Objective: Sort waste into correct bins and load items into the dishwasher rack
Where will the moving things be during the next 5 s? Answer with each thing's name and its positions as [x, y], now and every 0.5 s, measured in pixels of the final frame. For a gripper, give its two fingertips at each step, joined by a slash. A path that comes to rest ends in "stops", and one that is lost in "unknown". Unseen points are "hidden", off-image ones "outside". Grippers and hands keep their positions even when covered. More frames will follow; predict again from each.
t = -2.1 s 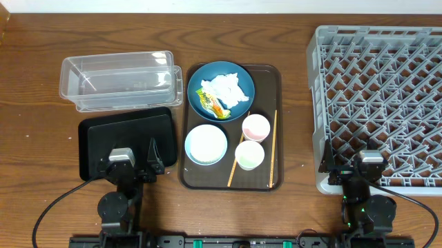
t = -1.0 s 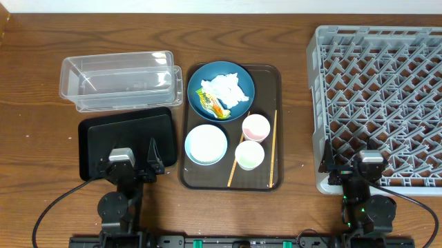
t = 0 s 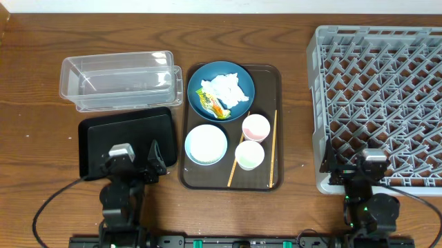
crumpled white napkin: [226, 89] [226, 89] [226, 89] [226, 89] [226, 89] [227, 89] [232, 88] [186, 52] [155, 52] [137, 50] [140, 48]
yellow snack wrapper: [213, 103] [213, 103] [213, 103] [213, 103] [213, 103] [213, 103] [214, 102] [177, 81] [147, 78] [132, 78] [134, 81]
robot's left gripper: [122, 148]/[154, 142] [128, 144]/[161, 136] [131, 134]/[164, 125] [170, 85]/[201, 82] [201, 93]/[229, 89] [214, 100]/[232, 97] [223, 98]/[223, 98] [181, 70]/[182, 70] [135, 64]/[136, 64] [121, 64]/[136, 56] [122, 75]/[138, 67]
robot's right gripper: [328, 141]/[367, 140] [331, 133]/[370, 135] [329, 130]/[367, 133] [326, 130]/[364, 132] [325, 132]/[363, 135] stops

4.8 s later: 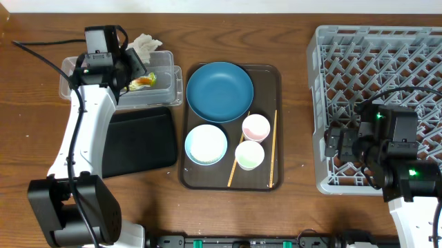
pale green cup: [249, 155] [249, 155] [249, 155] [249, 155] [249, 157] [248, 158] [249, 156] [256, 114] [275, 116] [282, 116] [284, 116]
robot's left gripper: [122, 71]/[137, 63] [122, 78]/[138, 69] [151, 94]/[170, 88] [215, 128]/[235, 131] [225, 154]/[239, 156] [234, 156]/[236, 156] [235, 153]/[236, 153] [237, 108]/[237, 108] [261, 119]/[261, 118] [264, 118]/[264, 118] [267, 118]/[267, 118]
robot's right gripper: [325, 134]/[363, 136] [325, 134]/[363, 136] [325, 134]/[363, 136] [325, 134]/[363, 136] [325, 134]/[363, 136] [325, 134]/[363, 137] [328, 139]/[367, 142] [295, 130]/[321, 121] [283, 139]/[293, 118] [284, 137]/[291, 116] [281, 136]/[288, 112]

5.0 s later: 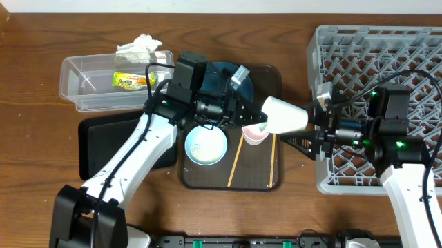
pale green cup: [284, 116] [281, 114] [322, 107] [358, 109] [388, 126] [417, 143] [435, 155] [435, 155] hidden hidden hidden
pink cup: [256, 129] [256, 129] [256, 129] [256, 129] [256, 129] [256, 129] [256, 129] [256, 129] [253, 134] [253, 117] [255, 93]
robot's left gripper: [267, 118]/[267, 118] [265, 118]/[267, 117] [220, 131]/[234, 128] [179, 126]/[200, 125] [177, 128]/[198, 126] [176, 128]/[198, 126] [177, 122]/[201, 121] [212, 116]/[235, 119] [238, 132]/[246, 133] [238, 117]/[238, 117] [246, 96]/[247, 96]
robot's right gripper: [281, 136]/[288, 112] [282, 131]/[287, 114] [296, 132]/[310, 127] [385, 108]/[409, 114] outside [441, 132]/outside [422, 121]/[438, 143] [368, 102]/[390, 114] [329, 107]/[355, 111] [329, 108]/[363, 112] [282, 116]/[296, 104]

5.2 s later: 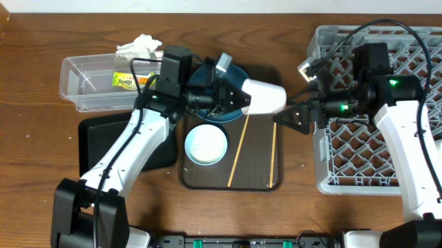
pink cup: [264, 97] [264, 99] [264, 100] [264, 100] [264, 103] [264, 105] [314, 113] [368, 122] [423, 130] [419, 133] hidden
robot's left gripper: [255, 101]/[255, 101] [253, 103]/[254, 102] [258, 104]/[258, 104] [258, 105]/[259, 105] [258, 106]/[258, 105] [254, 105]/[259, 102] [212, 127]/[226, 123] [185, 119]/[203, 120] [183, 121]/[201, 121] [181, 126]/[199, 125] [196, 137]/[215, 138]
robot's right gripper: [273, 118]/[285, 101] [273, 111]/[276, 103] [269, 113]/[275, 97] [267, 113]/[269, 94] [267, 111]/[267, 96] [267, 115]/[272, 104] [335, 104]/[354, 104] [409, 111]/[431, 123] [421, 122]/outside [415, 102]/outside [345, 98]/[379, 107]

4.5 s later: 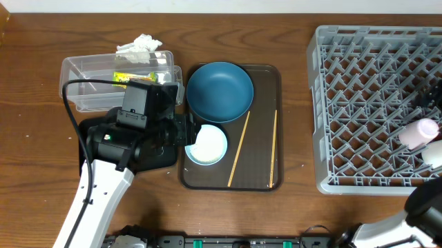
light blue bowl: [206, 145] [206, 145] [206, 145] [196, 144] [187, 144] [176, 139] [164, 129] [152, 118] [142, 113] [136, 115] [140, 117]
white rice: [206, 145] [206, 145] [206, 145] [196, 145] [187, 145] [177, 144] [167, 142] [157, 141] [149, 139] [145, 138] [145, 138]
robot's left gripper: [180, 126]/[199, 126] [197, 138]/[217, 139] [217, 148]/[234, 150] [223, 152]/[225, 152] [217, 154]/[218, 155] [183, 132]/[184, 132] [161, 116]/[161, 115] [148, 104]/[148, 103] [131, 103]/[131, 102] [131, 106]/[131, 105] [132, 108]/[132, 107]
robot's right gripper: [413, 100]/[441, 126] [342, 99]/[376, 108] [317, 113]/[352, 116] [318, 114]/[354, 116] [318, 114]/[354, 116] [319, 115]/[356, 118] stops

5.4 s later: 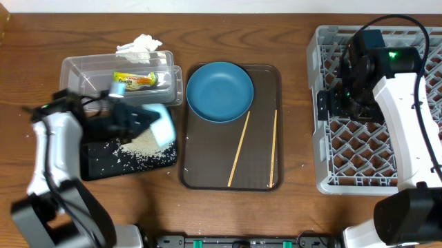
light blue bowl: [158, 124] [197, 142] [227, 149] [232, 150] [232, 149] [232, 149] [235, 151] [259, 131] [290, 92] hidden hidden
robot's left gripper: [165, 119]/[165, 119] [215, 143]/[216, 143] [246, 153]/[248, 153] [248, 156]/[259, 159] [177, 133]/[196, 131] [151, 136]/[170, 130] stops
robot's right gripper: [319, 118]/[357, 120] [319, 118]/[357, 120] [319, 118]/[357, 120] [316, 117]/[354, 119] [279, 114]/[313, 111] [245, 144]/[265, 139] [255, 155]/[258, 155] [269, 141]/[269, 141] [376, 64]/[376, 64] outside outside

